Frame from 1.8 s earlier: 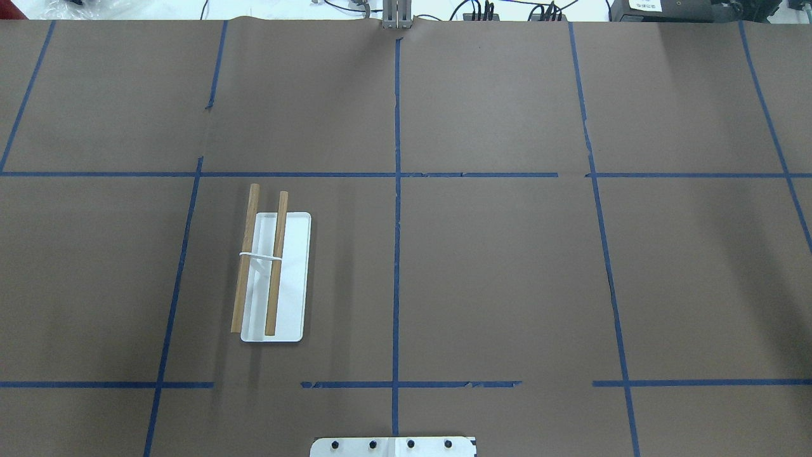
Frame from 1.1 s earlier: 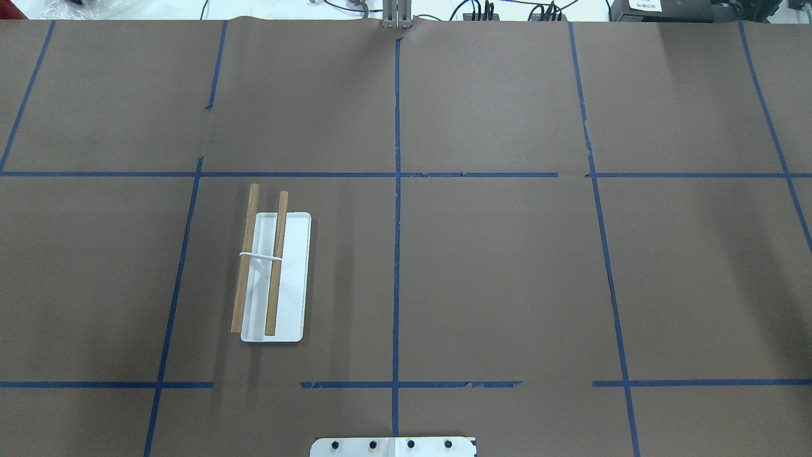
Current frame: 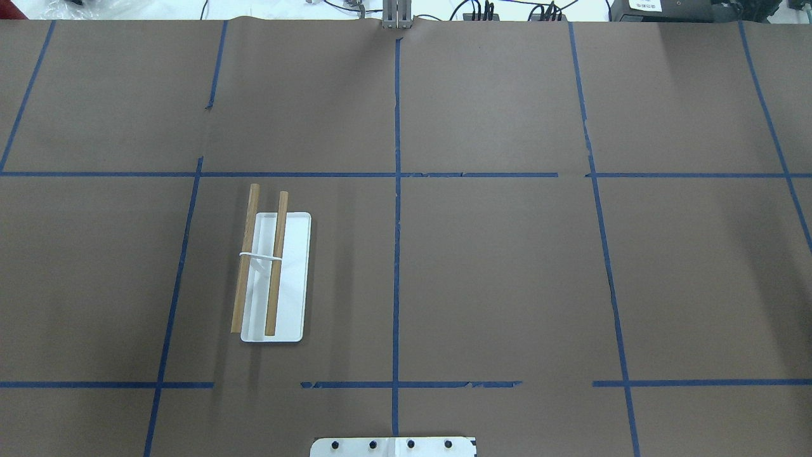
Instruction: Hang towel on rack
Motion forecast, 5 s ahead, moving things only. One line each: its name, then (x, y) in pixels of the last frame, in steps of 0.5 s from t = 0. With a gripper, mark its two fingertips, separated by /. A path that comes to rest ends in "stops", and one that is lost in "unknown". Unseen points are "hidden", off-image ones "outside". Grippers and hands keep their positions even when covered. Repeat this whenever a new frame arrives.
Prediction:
purple towel: hidden hidden hidden hidden hidden (801, 241) (726, 226) (607, 225) (482, 255) (436, 269) (417, 258)
robot's left gripper: outside outside outside outside outside outside outside outside (94, 171)/(127, 156) (224, 194)/(265, 168) (317, 209)/(363, 170)
robot's right gripper: outside outside outside outside outside outside outside (654, 158)/(654, 159) (500, 200)/(500, 201) (428, 197)/(429, 198) (406, 186)/(407, 186)

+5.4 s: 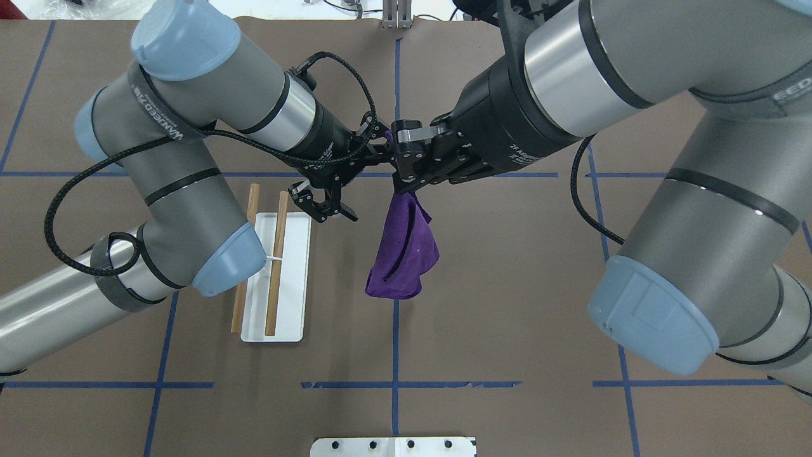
purple towel: (402, 250) (403, 251) (405, 252) (406, 253) (404, 254) (401, 257) (402, 266) (358, 251) (311, 233) (285, 230) (266, 233)
robot's left gripper: (355, 215)/(400, 174) (367, 225)/(412, 186) (382, 242)/(429, 204) (393, 241)/(435, 208) (414, 229)/(415, 228) (405, 233)/(406, 232) (402, 229)/(403, 229) (368, 211)/(369, 211) (290, 189)/(291, 189) (216, 189)/(216, 188) (191, 198)/(191, 197)
robot's right gripper: (400, 185)/(401, 185) (399, 188)/(399, 188) (396, 192)/(397, 192) (394, 196)/(394, 196) (394, 196)/(395, 196) (400, 197)/(401, 197) (405, 192)/(443, 186) (460, 198)/(520, 189) (543, 200)/(599, 198) (587, 201)/(643, 204) (602, 200)/(657, 204)

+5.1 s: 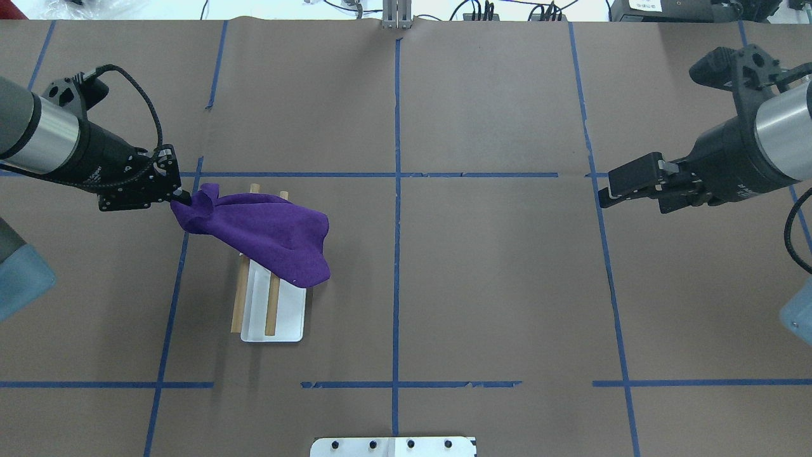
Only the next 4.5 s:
robot's left gripper: (188, 201)/(189, 200) (181, 206)/(183, 205) (143, 216)/(187, 197) (68, 182)/(118, 178) outside outside outside outside outside outside
robot's right gripper: (603, 200)/(658, 205) (603, 199)/(659, 204) (622, 202)/(677, 207) (715, 180)/(770, 182) outside outside outside stops

